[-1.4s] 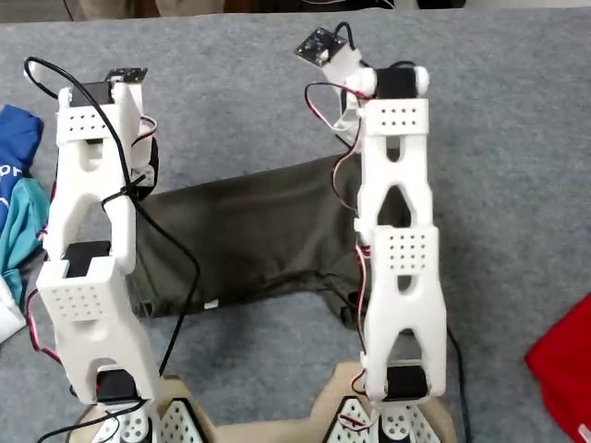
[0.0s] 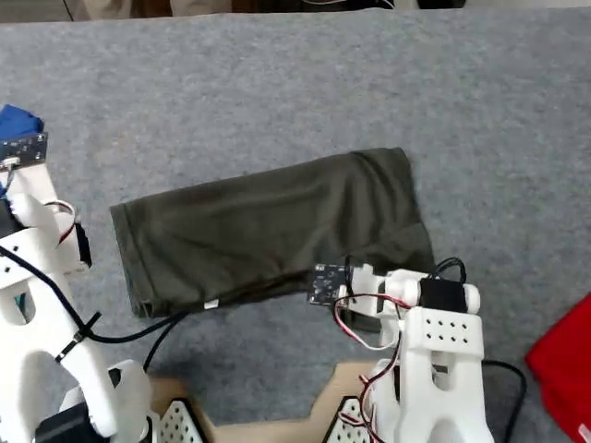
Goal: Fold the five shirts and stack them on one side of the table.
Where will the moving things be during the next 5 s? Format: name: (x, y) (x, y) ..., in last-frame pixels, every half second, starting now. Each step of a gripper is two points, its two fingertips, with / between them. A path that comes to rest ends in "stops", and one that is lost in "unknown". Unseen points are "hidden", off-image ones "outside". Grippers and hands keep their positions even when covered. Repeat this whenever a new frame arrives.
left gripper: (66, 281)/(85, 275) (66, 281)/(84, 276) (65, 282)/(84, 277) (65, 283)/(83, 278) (62, 283)/(80, 278) (63, 284)/(81, 278) (64, 284)/(82, 279) (64, 284)/(82, 279) (83, 263)/(105, 258) (159, 238)/(185, 235) (147, 241)/(173, 237)
right gripper: (384, 309)/(382, 335) (384, 311)/(383, 331) (385, 313)/(384, 327) (385, 315)/(384, 323) (376, 272)/(375, 280) (368, 245)/(368, 252) (362, 224)/(363, 234) (368, 209)/(370, 226) (374, 179)/(374, 199) (360, 175)/(345, 187) (363, 171)/(347, 183)

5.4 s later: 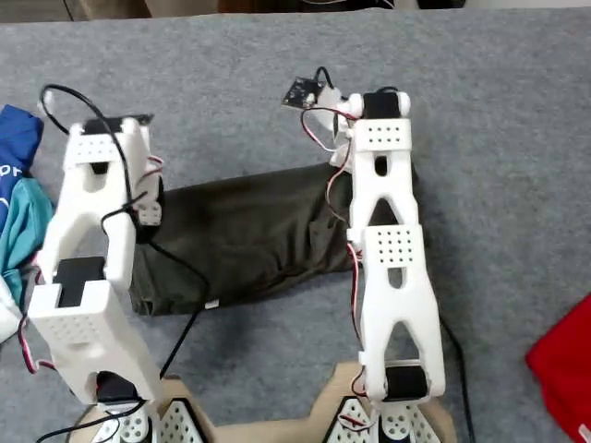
dark olive green shirt: (269, 230) (269, 230) (269, 230) (269, 230) (269, 229) (276, 224) (304, 218) (337, 217) (350, 213) stops
left gripper: (137, 244)/(163, 238) (133, 247)/(163, 240) (129, 251)/(163, 243) (126, 259)/(157, 250) (128, 260)/(147, 254) (143, 228)/(151, 227) (208, 190)/(216, 191) (304, 193)/(311, 196) (360, 203)/(368, 207) (366, 198)/(382, 203) (356, 192)/(376, 197)
right gripper: (365, 167)/(349, 179) (375, 157)/(358, 170) (386, 148)/(368, 161) (386, 148)/(368, 161) (386, 148)/(368, 161) (404, 142)/(385, 155) (492, 142)/(472, 151) (585, 158)/(567, 163) (589, 171)/(577, 175) (589, 171)/(577, 175) (588, 161)/(571, 166)

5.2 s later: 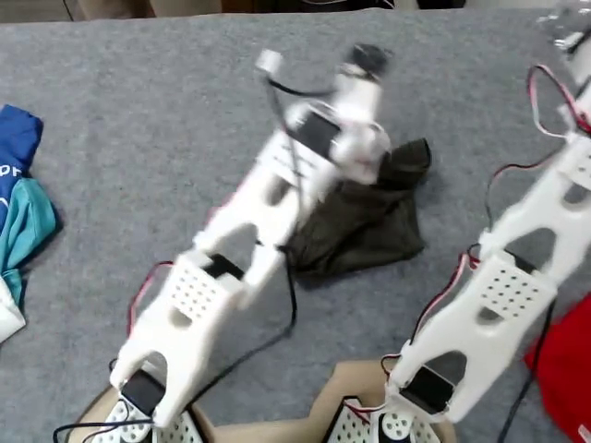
left gripper: (351, 189)/(372, 195) (194, 142)/(214, 142) (154, 216)/(174, 218) (131, 254)/(149, 255) (130, 255)/(148, 256) (131, 255)/(149, 256) (131, 254)/(149, 255) (130, 253)/(148, 255) (118, 253)/(136, 254) (109, 253)/(127, 253) (109, 253)/(127, 253)
right gripper: (587, 157)/(569, 162) (434, 141)/(413, 149) (382, 160)/(356, 164) (354, 168)/(326, 166) (347, 166)/(329, 163) (357, 165)/(346, 163) (383, 188)/(373, 186) (408, 221)/(392, 217) (411, 210)/(385, 205) (389, 167)/(357, 163) (369, 168)/(339, 164)

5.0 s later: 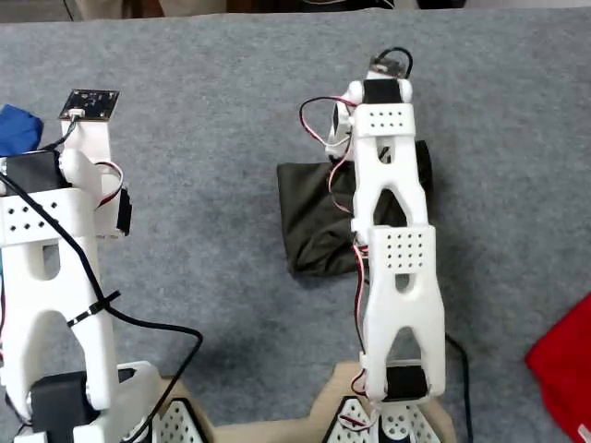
dark olive green shirt: (353, 211) (354, 211) (355, 213) (359, 214) (363, 216) stops
left gripper: (109, 253)/(127, 253) (109, 253)/(127, 253) (109, 253)/(127, 253) (109, 253)/(127, 253) (109, 253)/(127, 253) (151, 232)/(170, 232) (268, 220)/(286, 221) (294, 214)/(307, 216) (281, 197)/(293, 200) (301, 201)/(314, 207) (309, 265)/(321, 270)
right gripper: (368, 169)/(338, 164) (382, 169)/(368, 166) (401, 191)/(390, 189) (425, 216)/(416, 213) (445, 235)/(434, 230) (455, 236)/(439, 231) (422, 235)/(404, 232) (416, 246)/(402, 242) (420, 243)/(405, 239) (441, 183)/(422, 181) (426, 180)/(409, 177)

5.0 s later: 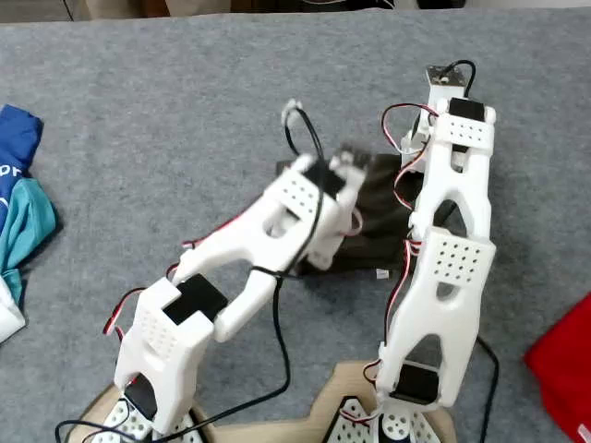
left gripper: (309, 265)/(321, 270) (298, 240)/(310, 245) (287, 216)/(299, 219) (283, 200)/(295, 203) (282, 194)/(295, 197) (263, 177)/(280, 181) (232, 220)/(252, 227) (103, 292)/(125, 291) (85, 341)/(106, 338) (90, 355)/(112, 352) (93, 356)/(114, 353)
right gripper: (426, 180)/(409, 177) (431, 185)/(414, 181) (437, 190)/(420, 186) (430, 227)/(413, 223) (435, 260)/(418, 258) (430, 247)/(412, 246) (455, 258)/(436, 255) (460, 261)/(440, 258) (483, 277)/(464, 269) (445, 269)/(428, 260) (428, 267)/(409, 250)

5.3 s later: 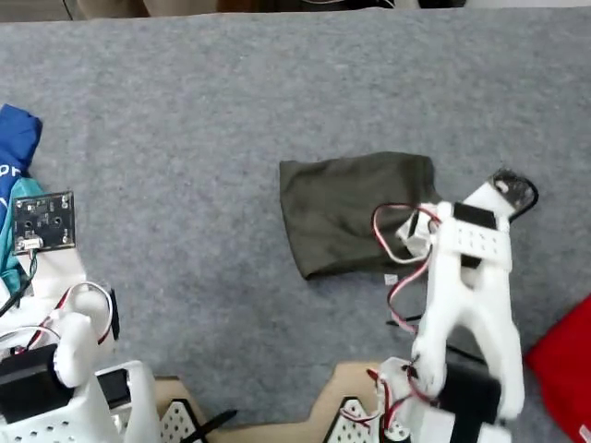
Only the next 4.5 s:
dark olive green shirt: (366, 216) (365, 213) (368, 211) (372, 209) (450, 263) (527, 317) (589, 362) (589, 370) stops
right gripper: (417, 266)/(397, 245) (409, 249)/(394, 234) (411, 240)/(400, 228) (413, 231)/(406, 223) outside outside outside outside outside (547, 284)/(528, 266)

